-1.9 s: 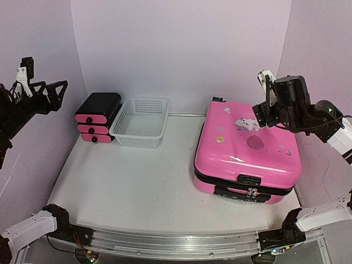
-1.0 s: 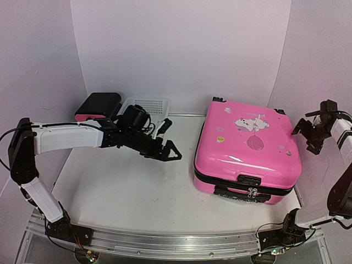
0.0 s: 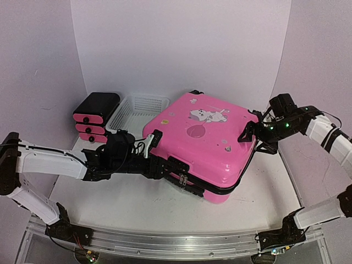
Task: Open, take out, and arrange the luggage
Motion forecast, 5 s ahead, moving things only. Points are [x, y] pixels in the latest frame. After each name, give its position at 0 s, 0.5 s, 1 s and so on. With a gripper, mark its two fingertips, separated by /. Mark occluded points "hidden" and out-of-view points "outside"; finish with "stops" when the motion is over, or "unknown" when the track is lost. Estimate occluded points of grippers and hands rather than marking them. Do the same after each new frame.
robot's left gripper: [167, 164]/[176, 167] [178, 177]/[184, 180] [180, 177]/[185, 179] [181, 177]/[182, 178] [173, 173]/[177, 175] [162, 170]/[174, 175] [167, 172]/[177, 177] [176, 175]/[183, 179] [146, 158]/[159, 162] [133, 151]/[150, 155] [129, 147]/[145, 149]
robot's right gripper: [239, 140]/[256, 150] [227, 148]/[247, 149] [223, 147]/[243, 147] [217, 149]/[238, 147] [209, 156]/[230, 148] [194, 169]/[215, 156] [184, 173]/[206, 158] [192, 166]/[213, 153] [181, 184]/[194, 181] [182, 177]/[194, 178] [179, 178]/[189, 179]

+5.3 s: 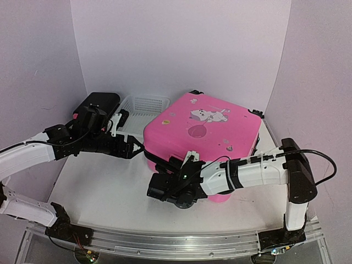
pink hard-shell suitcase: [202, 144] [203, 144] [203, 144] [205, 144] [206, 144] [209, 143] [210, 143] [202, 144] [202, 143] [206, 143] [207, 142]
robot's left gripper: [127, 146]/[143, 148] [127, 145]/[143, 147] [137, 165]/[147, 162] [159, 184]/[167, 179] [168, 186]/[176, 179] [168, 179]/[175, 173] [164, 178]/[172, 172] [167, 185]/[174, 177] [165, 179]/[169, 171] [168, 173]/[169, 169] [173, 172]/[175, 169]
robot's right gripper: [181, 178]/[190, 181] [189, 179]/[189, 179] [190, 179]/[190, 179] [200, 183]/[200, 183] [203, 184]/[203, 184] [220, 190]/[220, 190] [243, 191]/[243, 191] [206, 194]/[206, 194] [205, 195]/[205, 195] [217, 195]/[217, 195] [237, 188]/[237, 188]

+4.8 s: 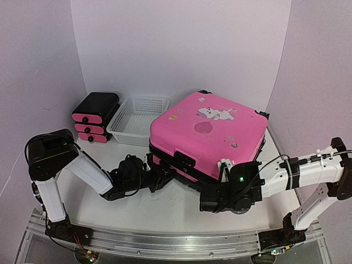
robot's left gripper: [172, 174]/[174, 171] [169, 172]/[171, 169] [159, 169]/[166, 164] [161, 169]/[170, 172] [170, 170]/[176, 172] [175, 169]/[179, 171] [177, 170]/[179, 171] [179, 170]/[179, 170] [173, 170]/[173, 170] [157, 160]/[157, 160] [156, 160]/[156, 160]
robot's right gripper: [233, 192]/[233, 192] [250, 184]/[255, 183] [243, 185]/[260, 176] [192, 179]/[212, 163] [200, 178]/[222, 162] [201, 176]/[222, 161] [201, 177]/[222, 161] [201, 177]/[222, 161] [182, 198]/[191, 183] [172, 194]/[177, 182] [167, 185]/[172, 176]

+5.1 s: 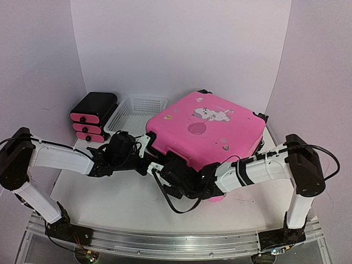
pink hard-shell suitcase: [204, 143] [204, 143] [208, 143] [218, 143] [224, 142] [236, 142] [239, 142] [239, 140] [239, 140] [239, 140] [241, 142]
robot's left gripper: [156, 160]/[156, 160] [154, 158]/[155, 158] [155, 156]/[155, 156] [161, 155]/[161, 155] [170, 158]/[170, 158] [192, 169]/[192, 169] [198, 171]/[198, 171] [200, 170]/[200, 170] [197, 166]/[197, 166] [189, 142]/[189, 142] [186, 122]/[186, 123]
robot's right gripper: [168, 181]/[173, 172] [171, 176]/[173, 173] [182, 177]/[183, 176] [219, 182]/[220, 182] [233, 183]/[253, 184] [255, 178]/[269, 191] [254, 180]/[263, 193] [256, 176]/[261, 188] [259, 178]/[260, 178] [263, 180]/[263, 181] [271, 184]/[271, 184]

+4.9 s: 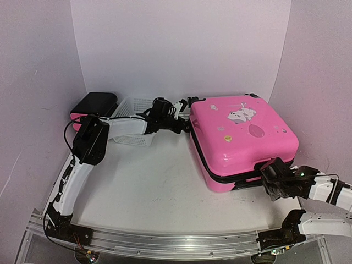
pink hard-shell suitcase: [241, 142] [239, 141] [234, 142] [234, 142] [234, 142] [234, 142] [235, 144] [238, 144] stops
robot's left gripper: [186, 124]/[186, 124] [185, 122]/[186, 122] [180, 132]/[180, 133] [165, 120]/[176, 123] [170, 88]/[177, 87] [181, 100]/[188, 102] [183, 114]/[187, 116] [189, 130]/[195, 134] [196, 158]/[199, 166] [174, 114]/[179, 117] [183, 130]/[186, 132]
robot's right gripper: [268, 183]/[269, 183] [275, 177]/[286, 185] [254, 146]/[277, 148] [247, 148]/[269, 149] [257, 140]/[277, 149] [256, 138]/[275, 148] [262, 143]/[281, 155] [272, 133]/[290, 145] [258, 130]/[279, 131] [225, 142]/[245, 133] [202, 149]/[218, 133]

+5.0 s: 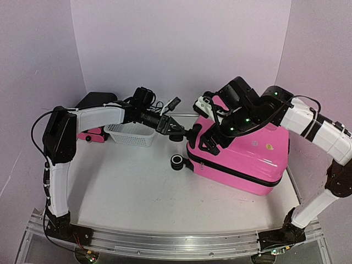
robot's left gripper: [182, 132]/[185, 133] [181, 135]/[184, 134] [181, 137]/[184, 134] [177, 138]/[182, 135] [154, 134]/[162, 138] [186, 175]/[196, 186] [193, 168]/[204, 175] [192, 169]/[200, 174] [196, 169]/[199, 171] [194, 168]/[195, 169] [180, 157]/[180, 157]
robot's right gripper: [200, 147]/[216, 130] [184, 144]/[193, 125] [178, 151]/[181, 129] [178, 147]/[180, 134] [177, 144]/[181, 133] [176, 137]/[178, 132] [175, 136]/[179, 131] [175, 136]/[179, 130] [174, 136]/[179, 130] [174, 135]/[178, 130] [175, 131]/[179, 127]

